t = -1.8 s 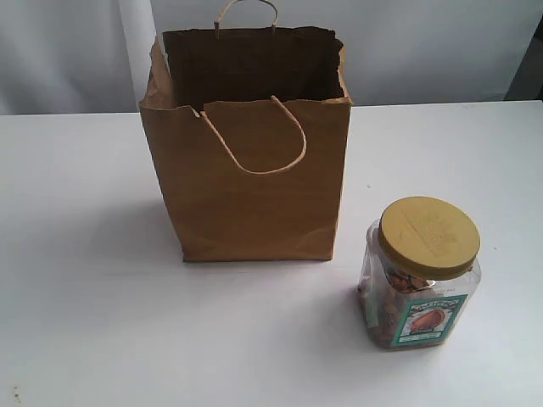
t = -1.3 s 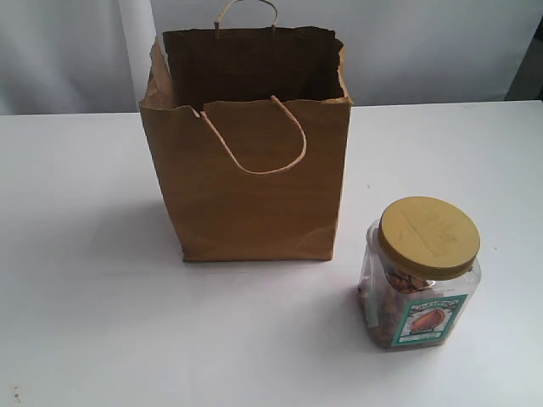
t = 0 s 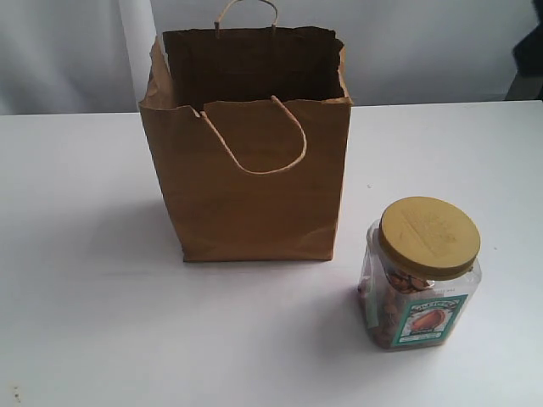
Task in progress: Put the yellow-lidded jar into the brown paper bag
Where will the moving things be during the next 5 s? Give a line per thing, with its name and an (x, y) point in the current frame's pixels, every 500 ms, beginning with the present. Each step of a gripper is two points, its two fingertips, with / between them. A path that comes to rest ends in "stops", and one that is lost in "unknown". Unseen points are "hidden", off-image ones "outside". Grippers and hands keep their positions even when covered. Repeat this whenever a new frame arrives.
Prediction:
robot's right gripper: (522, 58)/(522, 58) (425, 172)/(425, 172) (442, 208)/(442, 208) (392, 222)/(480, 185) (388, 215)/(477, 177) (389, 203)/(477, 164) (376, 227)/(457, 188) (386, 236)/(465, 193) (385, 243)/(463, 201) (382, 249)/(459, 207) (378, 259)/(456, 222)

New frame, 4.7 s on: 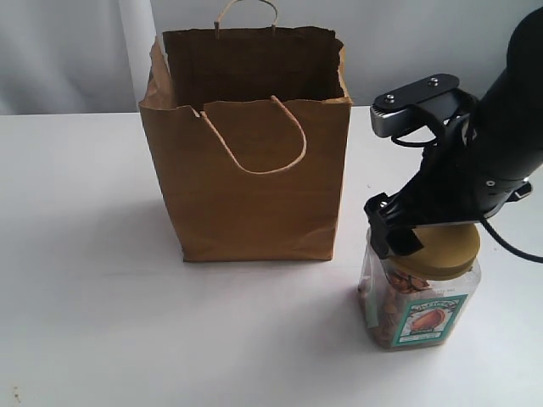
yellow-lidded clear jar: (420, 273) (420, 273) (423, 276) (410, 190) (380, 55) (367, 7) (328, 11) (267, 31) (245, 64) hidden hidden
brown paper bag: (249, 142) (249, 142) (249, 142) (243, 141) (237, 136) (240, 139) stops
robot's right gripper: (381, 249)/(459, 210) (381, 258)/(454, 225) (385, 259)/(461, 231) (376, 188)/(461, 165) outside outside outside outside (195, 9)/outside (206, 99)/(274, 84) (216, 142)/(278, 124)

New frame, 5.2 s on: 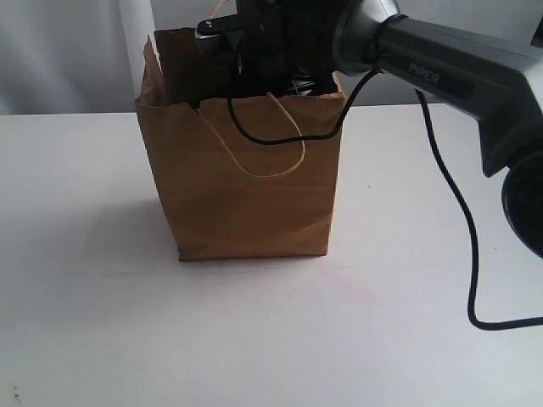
robot's right gripper: (216, 142)/(279, 125) (216, 142)/(279, 125) (216, 142)/(279, 125) (212, 142)/(281, 123) (212, 142)/(281, 123) (204, 74)/(269, 60) outside (403, 179)/(403, 179) (434, 266)/(434, 266) outside outside

